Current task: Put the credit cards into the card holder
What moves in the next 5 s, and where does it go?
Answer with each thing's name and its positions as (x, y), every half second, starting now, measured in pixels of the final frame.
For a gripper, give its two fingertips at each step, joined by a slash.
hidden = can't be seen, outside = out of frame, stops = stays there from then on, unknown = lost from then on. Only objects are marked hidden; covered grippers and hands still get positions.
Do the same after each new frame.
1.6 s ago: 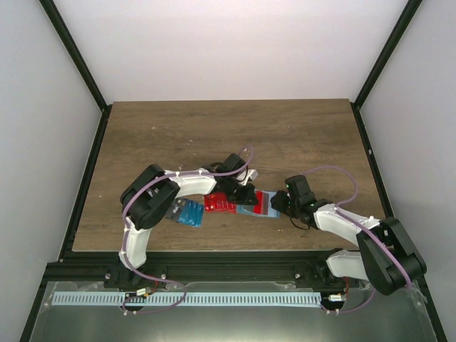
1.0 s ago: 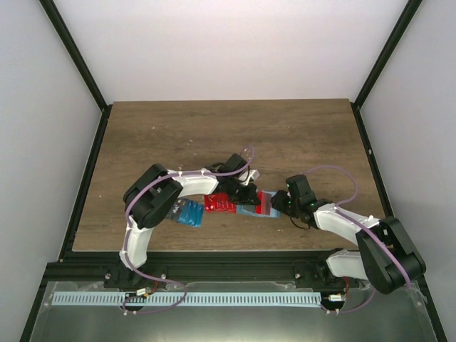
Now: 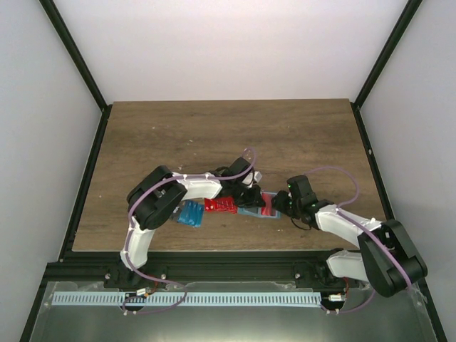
robot's left gripper: (263, 205)/(264, 205) (256, 206)/(264, 206) (252, 199)/(259, 200) (258, 205)/(258, 205) (259, 208)/(259, 208) stops
robot's right gripper: (272, 200)/(280, 204) (272, 197)/(282, 202) (269, 191)/(281, 196) (267, 196)/(278, 201) (267, 196)/(278, 202) (266, 198)/(278, 203) (265, 200)/(276, 205) stops

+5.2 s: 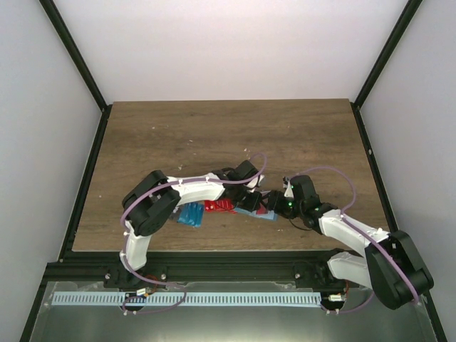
blue card holder: (256, 204) (253, 204) (253, 204) (254, 204) (259, 203) (269, 204) stops
red credit card: (263, 204) (260, 205) (252, 202) (245, 200) (250, 200) (259, 204) stops
robot's left gripper: (259, 207)/(259, 207) (256, 199)/(256, 199) (242, 194)/(242, 194) (232, 193)/(235, 193) (237, 200)/(240, 201) (244, 207)/(250, 208) (208, 188)/(225, 190) (207, 195)/(223, 196) (212, 202)/(222, 203) (221, 219)/(233, 223) (228, 231)/(242, 239)
robot's right gripper: (260, 199)/(270, 204) (257, 201)/(267, 206) (246, 195)/(255, 200) (239, 192)/(249, 196) (258, 192)/(269, 198) (263, 194)/(275, 199) (266, 196)/(277, 201) stops

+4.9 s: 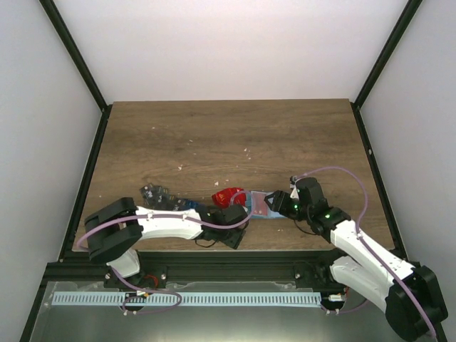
blue credit card: (194, 214) hidden hidden (194, 214) hidden (195, 215) (195, 219) (198, 230) (204, 239) (206, 234) (204, 233)
pile of blue cards: (190, 213) hidden hidden (190, 213) hidden (189, 213) (187, 219) (187, 231) (192, 241) stops
robot's left gripper: (228, 231)/(241, 239) (222, 206)/(238, 214) (220, 214)/(236, 223) (236, 236)/(249, 248) (221, 212)/(238, 221) (175, 192)/(193, 192) (184, 203)/(201, 204) (195, 220)/(211, 220) (197, 231)/(213, 231) (186, 235)/(200, 234) (184, 240)/(195, 240)
robot's right gripper: (266, 198)/(277, 203) (266, 199)/(277, 205) (266, 200)/(277, 205) (266, 199)/(277, 205) (263, 202)/(273, 207) (240, 210)/(250, 214) (237, 208)/(247, 212) (239, 211)/(249, 215) (233, 218)/(244, 221) (212, 232)/(221, 235) (202, 238)/(210, 241)

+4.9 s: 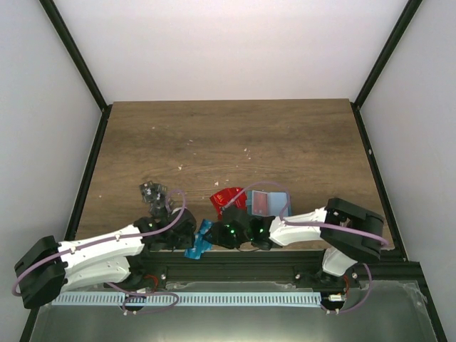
blue credit card: (204, 233) (203, 232) (202, 232) (204, 225) (220, 203) (225, 200) (282, 234) hidden hidden hidden (342, 256)
pile of blue cards: (193, 242) (192, 242) (191, 242) (194, 239) (194, 237) (194, 237) (194, 234) stops
robot's left gripper: (184, 240)/(195, 239) (186, 241)/(196, 240) (185, 242)/(195, 241) (189, 233)/(201, 232) (204, 215)/(213, 217) (215, 208)/(216, 208) (210, 205)/(212, 205) (210, 209)/(219, 211) (202, 209)/(218, 212) (184, 215)/(202, 213) (180, 213)/(197, 208)
robot's right gripper: (203, 237)/(212, 240) (193, 250)/(202, 252) (192, 253)/(197, 254) (201, 240)/(201, 240) (226, 209)/(226, 209) (225, 216)/(227, 214) (226, 216)/(228, 213) (241, 210)/(250, 211) (247, 217)/(261, 219) (214, 209)/(224, 209) (200, 200)/(209, 200)

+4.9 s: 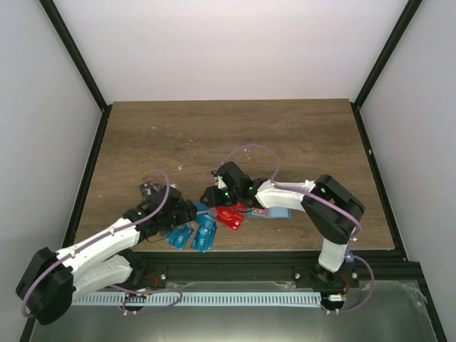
robot's left gripper: (180, 215)/(197, 210) (182, 214)/(199, 210) (183, 213)/(199, 210) (183, 212)/(200, 209) (185, 213)/(201, 210) (186, 213)/(202, 210) (188, 212)/(203, 208) (191, 214)/(204, 210) (194, 214)/(205, 209) (197, 212)/(203, 209) (201, 212)/(201, 212)
robot's right gripper: (201, 200)/(210, 200) (201, 205)/(210, 205) (203, 205)/(211, 204) (200, 203)/(206, 202) (201, 207)/(208, 207) (201, 207)/(207, 207) (202, 207)/(208, 207) (202, 207)/(208, 207) (203, 208)/(209, 208) (204, 211)/(208, 212) (204, 212)/(208, 213)

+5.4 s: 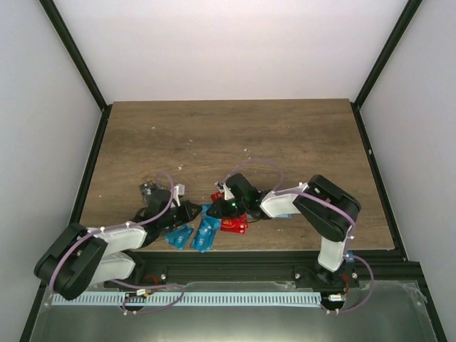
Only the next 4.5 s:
pile of blue cards: (196, 231) (196, 230) (198, 225) (199, 220) (199, 220) (199, 220) (199, 220) (201, 220) (205, 222) (207, 222)
robot's left gripper: (202, 208)/(202, 208) (199, 206)/(203, 205) (191, 232)/(209, 232) (190, 242)/(211, 247) (189, 244)/(210, 251) (191, 243)/(208, 250) (194, 245)/(207, 250) (196, 243)/(210, 248) (210, 238)/(223, 244) (217, 237)/(229, 242)
robot's right gripper: (207, 213)/(211, 213) (219, 213)/(225, 213) (215, 235)/(222, 235) (222, 231)/(230, 231) (225, 231)/(233, 230) (225, 231)/(234, 230) (226, 232)/(234, 231) (226, 228)/(234, 227) (227, 228)/(235, 230) (224, 225)/(226, 225)

